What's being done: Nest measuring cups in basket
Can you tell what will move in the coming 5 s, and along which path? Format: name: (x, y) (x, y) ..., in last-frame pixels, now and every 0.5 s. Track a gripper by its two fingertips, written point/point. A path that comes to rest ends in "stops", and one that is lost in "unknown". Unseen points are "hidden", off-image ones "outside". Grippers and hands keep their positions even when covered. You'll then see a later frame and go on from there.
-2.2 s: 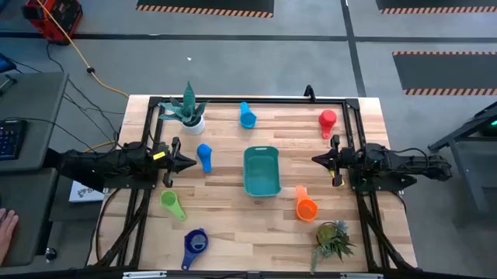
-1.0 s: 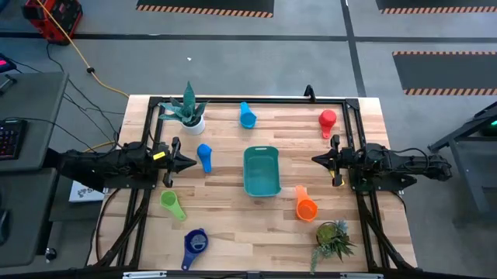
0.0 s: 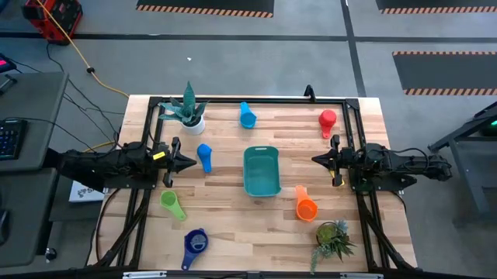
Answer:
dark blue measuring cup: (195, 246) (195, 246) (195, 246) (195, 246) (195, 246) (195, 246) (195, 246) (201, 236) (216, 201) (226, 171) (229, 172)
robot's left gripper: (196, 163)/(196, 163) (191, 140)/(191, 141) (220, 135)/(221, 143) (230, 140)/(231, 147) (196, 216)/(193, 228) (194, 225)/(193, 237) (196, 225)/(196, 237) (201, 226)/(201, 227) (220, 169)/(220, 169) (225, 160)/(225, 160) (229, 161)/(229, 161)

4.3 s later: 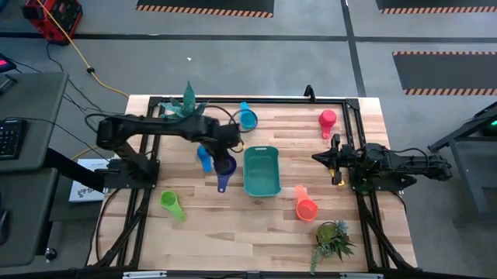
robot's left gripper: (223, 156)/(223, 157) (229, 161)/(229, 161) (229, 160)/(230, 162) (229, 157)/(231, 163) (227, 137)/(230, 143) (221, 116)/(222, 123) (220, 119)/(221, 125) (220, 120)/(221, 126) (220, 120)/(221, 126) (219, 114)/(220, 120) (216, 104)/(218, 110)
robot's right gripper: (312, 157)/(312, 157) (312, 157)/(312, 157) (312, 157)/(312, 157) (312, 157)/(312, 157) (312, 157)/(312, 157) (349, 124)/(349, 124) (309, 127)/(310, 125) (323, 131)/(333, 133) (317, 141)/(325, 146) (318, 133)/(324, 140) (323, 132)/(327, 139)

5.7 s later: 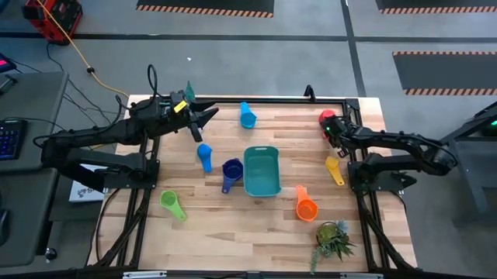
red measuring cup: (327, 122) (317, 113) (306, 107) (290, 113) (278, 119) (287, 126) (297, 134) (297, 140) (299, 144) stops
robot's right gripper: (327, 134)/(328, 137) (324, 133)/(324, 133) (306, 119)/(306, 119) (302, 109)/(302, 109) (296, 113)/(296, 113) (304, 121)/(304, 121) (310, 134)/(310, 134) (311, 138)/(311, 137) (311, 140)/(311, 139) (318, 139)/(318, 139) (316, 161)/(316, 161)

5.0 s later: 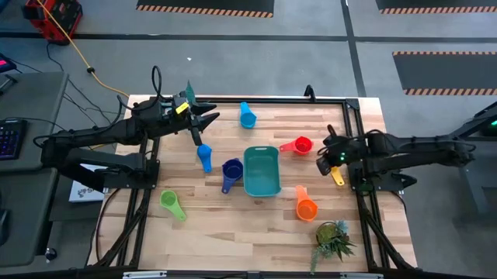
orange measuring cup: (306, 205) (306, 205) (306, 205) (306, 205) (306, 205) (306, 206) (303, 203) (293, 189) (283, 175) (270, 164) (247, 168)
robot's left gripper: (216, 106)/(219, 113) (216, 106)/(219, 113) (216, 106)/(219, 113) (216, 106)/(219, 113) (216, 106)/(219, 113) (216, 106)/(219, 113) (216, 106)/(219, 113) (216, 106)/(219, 113) (215, 105)/(218, 111) (205, 96)/(206, 102) (191, 87)/(190, 93)
robot's right gripper: (316, 161)/(316, 161) (317, 161)/(317, 161) (315, 159)/(317, 158) (315, 202)/(319, 199) (313, 208)/(320, 205) (311, 206)/(318, 203) (309, 203)/(316, 200) (309, 206)/(315, 203) (307, 195)/(307, 195) (267, 152)/(267, 152) (228, 150)/(228, 150)

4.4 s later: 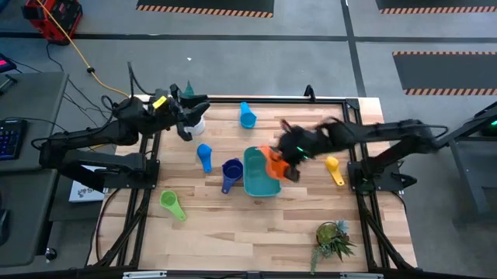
red measuring cup: (298, 146) (298, 146) (298, 146) (298, 146) (298, 146) (298, 146) (298, 146) (298, 146) (298, 146) (298, 146) (298, 128)
orange measuring cup: (275, 164) (252, 167) (229, 170) stops
robot's left gripper: (207, 97)/(209, 104) (191, 87)/(191, 94) (190, 86)/(190, 93) (191, 86)/(190, 93) (191, 86)/(190, 93) (191, 87)/(190, 93) (192, 87)/(191, 93) (191, 86)/(191, 94) (198, 92)/(198, 99) stops
robot's right gripper: (278, 158)/(278, 158) (232, 149)/(232, 149) (225, 162)/(225, 162) (228, 167)/(228, 167) (227, 167)/(227, 167) (227, 167)/(222, 164) (243, 145)/(240, 139) (294, 150)/(294, 145) (302, 159)/(302, 153) (303, 157)/(302, 152) (308, 140)/(308, 140)

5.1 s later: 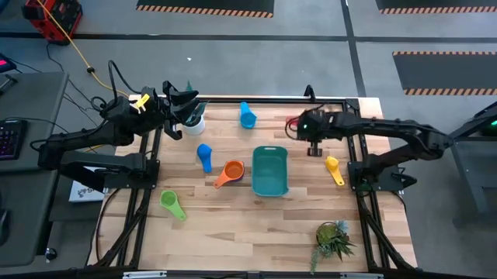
red measuring cup: (297, 124) (267, 146) (236, 168) (225, 176) (227, 175) (228, 175) (229, 174) stops
robot's left gripper: (198, 92)/(199, 99) (197, 90)/(199, 97) (197, 90)/(199, 97) (197, 90)/(199, 97) (197, 90)/(199, 97) (197, 90)/(199, 97) (197, 90)/(199, 97) (200, 92)/(201, 99) (205, 99)/(207, 106) stops
robot's right gripper: (306, 135)/(306, 134) (254, 150)/(254, 150) (235, 174)/(235, 174) (241, 175)/(241, 175) (241, 178)/(240, 177) (241, 179)/(239, 177) (240, 180)/(236, 174) (271, 172)/(269, 166) (279, 162)/(281, 156) (279, 149)/(282, 144) (255, 119)/(260, 117)

